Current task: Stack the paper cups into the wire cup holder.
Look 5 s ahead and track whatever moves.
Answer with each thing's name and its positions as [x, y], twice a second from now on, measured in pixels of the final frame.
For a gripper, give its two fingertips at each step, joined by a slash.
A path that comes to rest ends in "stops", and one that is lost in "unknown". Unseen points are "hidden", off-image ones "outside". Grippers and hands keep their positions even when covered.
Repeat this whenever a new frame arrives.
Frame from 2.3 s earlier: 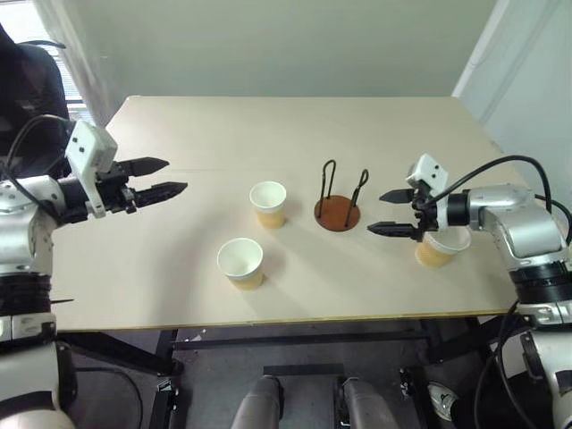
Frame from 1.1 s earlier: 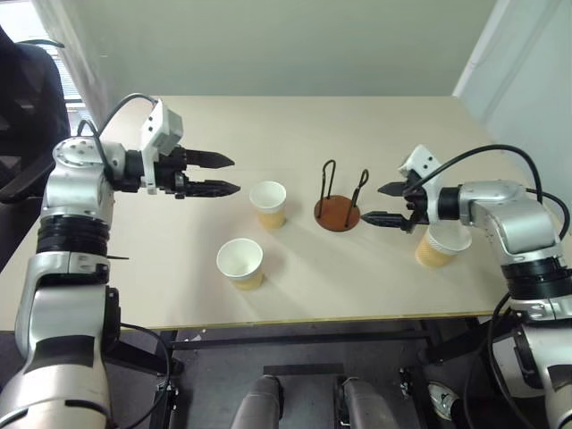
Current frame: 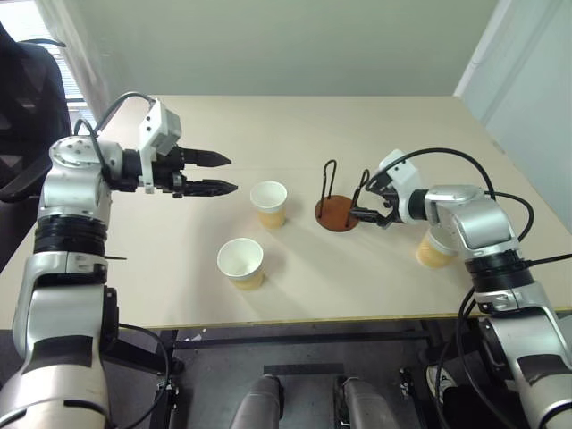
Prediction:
wire cup holder with wooden base: [340, 200] [339, 200] [338, 201] [334, 203] [327, 217] [331, 233] [334, 238] stops
left gripper: [231, 162]/[239, 188] [230, 161]/[238, 187] [229, 161]/[236, 186] [228, 161]/[235, 186] [226, 160]/[233, 186] [225, 160]/[232, 186] [225, 158]/[231, 184] [225, 156]/[232, 182] [230, 159]/[236, 185] [252, 176]/[252, 204] [255, 173]/[254, 200]
right gripper: [365, 187]/[349, 211] [359, 190]/[347, 209] [352, 194]/[345, 205] [345, 199]/[342, 204] [339, 213]/[337, 218] [342, 229]/[341, 233] [344, 232]/[344, 241] [351, 230]/[349, 248] [381, 218]/[379, 240] [426, 226]/[430, 253] [445, 240]/[451, 266]

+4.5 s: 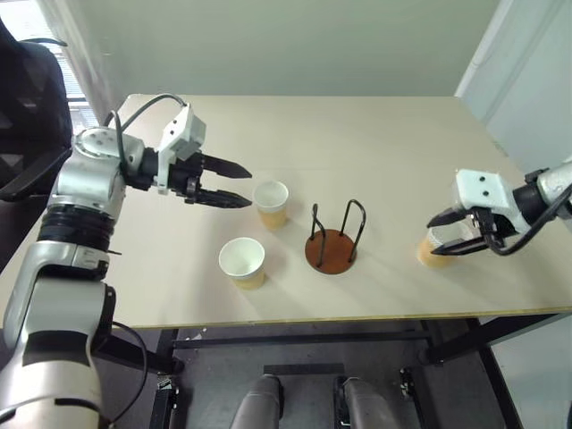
yellow and white paper cup: [444, 243] [445, 243] [445, 240] [421, 175] [379, 162] [361, 174] [352, 186] [348, 197] [339, 220] [336, 231] [336, 231]
left gripper: [252, 176]/[252, 204] [255, 173]/[254, 200] [256, 173]/[255, 200] [258, 174]/[258, 202] [261, 173]/[261, 201] [262, 171]/[262, 199] [262, 171]/[262, 198] [262, 170]/[262, 198] [261, 170]/[261, 198] [257, 166]/[258, 193] [247, 166]/[244, 195]
right gripper: [426, 226]/[430, 253] [445, 240]/[451, 266] [444, 248]/[443, 256] [426, 184]/[421, 196] [386, 173]/[382, 186] [369, 185]/[366, 198] [359, 197]/[358, 210] [356, 208]/[355, 220] [346, 214]/[352, 227] [354, 176]/[356, 192] [384, 156]/[382, 171]

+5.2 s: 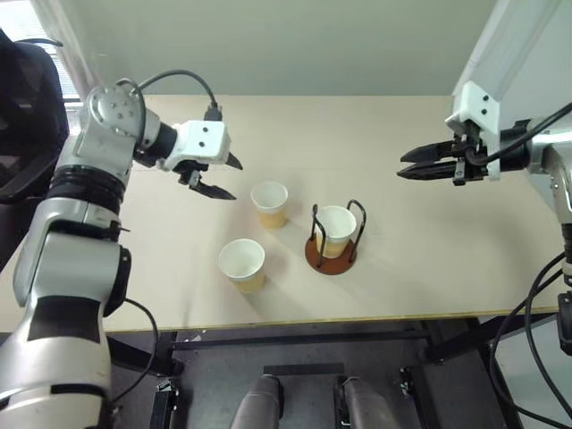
yellow and white paper cup: [270, 205] [269, 206] [270, 205] [272, 205] [273, 206] [266, 207] [263, 190] [315, 150] [349, 156] [338, 189] [341, 193]
yellow and white paper cup: [243, 265] [242, 268] [245, 266] [247, 266] [248, 265] [248, 265] [249, 265] [251, 266] [253, 266] stops
left gripper: [243, 169]/[237, 198] [254, 178]/[246, 206] [249, 189]/[238, 216] [257, 196]/[244, 221] [265, 198]/[253, 221] [264, 206]/[255, 219] [263, 187]/[256, 200] [315, 149]/[305, 163] [346, 156]/[335, 173] [334, 183]/[323, 198] [337, 186]/[325, 202]
right gripper: [399, 159]/[396, 173] [404, 148]/[402, 164] [413, 160]/[411, 175] [415, 184]/[416, 199] [414, 185]/[415, 200] [414, 185]/[415, 200] [424, 188]/[424, 204] [431, 193]/[432, 208] [438, 194]/[439, 209] [439, 199]/[440, 214] [440, 201]/[441, 216]

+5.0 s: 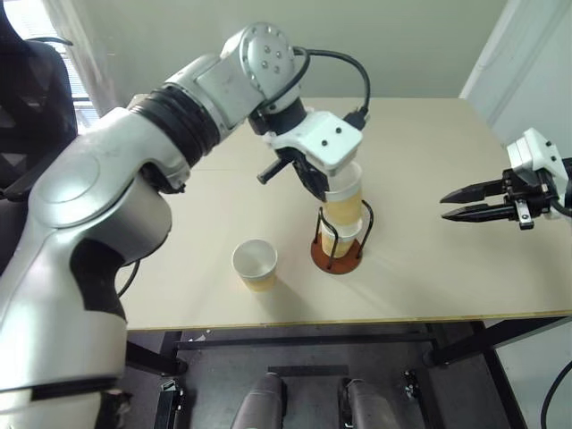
yellow and white paper cup: [341, 193] [339, 206] [341, 225] stops
yellow and white paper cup: [256, 265] [256, 265] [255, 266] [252, 267] [251, 267] [249, 263] [248, 260] [253, 240] [278, 174] [315, 153] [336, 159]
left gripper: [337, 186]/[325, 202] [336, 187]/[316, 207] [309, 195]/[276, 223] [258, 219]/[216, 249] [242, 251]/[196, 275] [241, 252]/[207, 270] [240, 253]/[219, 266] [247, 236]/[233, 245] [277, 171]/[265, 181] [313, 153]/[300, 165] [333, 159]/[321, 171]

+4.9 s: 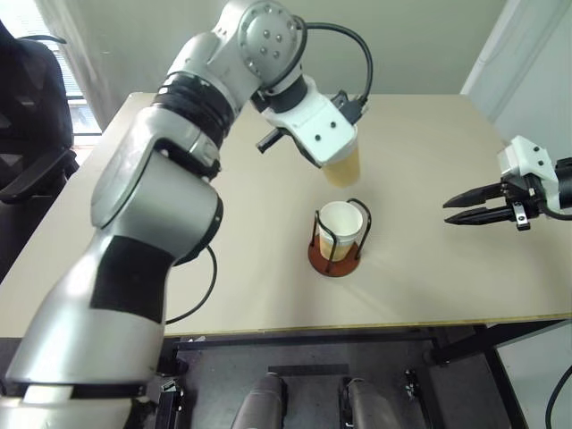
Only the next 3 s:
yellow and white paper cup: [336, 156] [337, 173] [341, 194] [342, 201] [342, 220] [333, 220] [332, 217]
left gripper: [333, 156]/[321, 168] [333, 172]/[320, 184] [336, 189]/[324, 202] [336, 189]/[320, 202] [345, 185]/[304, 212] [259, 119]/[272, 158] [192, 135]/[221, 154]
right gripper: [442, 206]/[444, 220] [444, 208]/[445, 223] [444, 209]/[446, 224] [445, 210]/[446, 225] [444, 214]/[446, 228] [429, 173]/[426, 186] [408, 166]/[404, 178]

